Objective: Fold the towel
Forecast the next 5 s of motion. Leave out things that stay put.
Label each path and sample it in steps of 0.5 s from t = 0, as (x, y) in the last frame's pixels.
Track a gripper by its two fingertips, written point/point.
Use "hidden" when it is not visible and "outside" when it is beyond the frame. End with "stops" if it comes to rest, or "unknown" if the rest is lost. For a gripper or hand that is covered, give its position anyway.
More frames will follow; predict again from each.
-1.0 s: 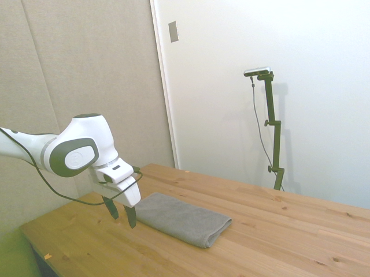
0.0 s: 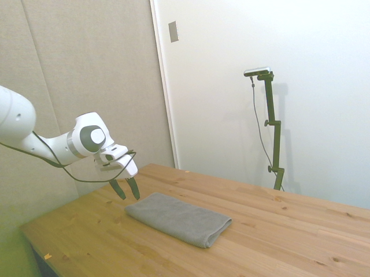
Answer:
gray towel: (179, 219) (179, 219) (179, 219) (179, 219) (179, 219) (179, 219) (179, 219) (178, 216) (180, 211) (191, 213) (200, 223)
gripper: (138, 197)/(126, 197) (140, 195)/(130, 197) (142, 197)/(133, 200) (145, 198)/(136, 202) (151, 201)/(143, 205) (152, 202)/(144, 205) (151, 203)/(146, 205) (151, 194)/(150, 194) (162, 179)/(162, 179) (188, 190)/(188, 190) (206, 209)/(206, 209)

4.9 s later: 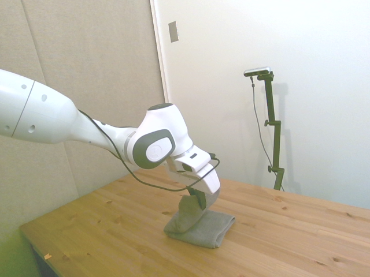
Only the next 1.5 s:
gray towel: (199, 222) (204, 226) stops
gripper: (203, 207)/(203, 207) (212, 217)/(211, 217) (221, 215)/(215, 212) (169, 218)/(157, 210)

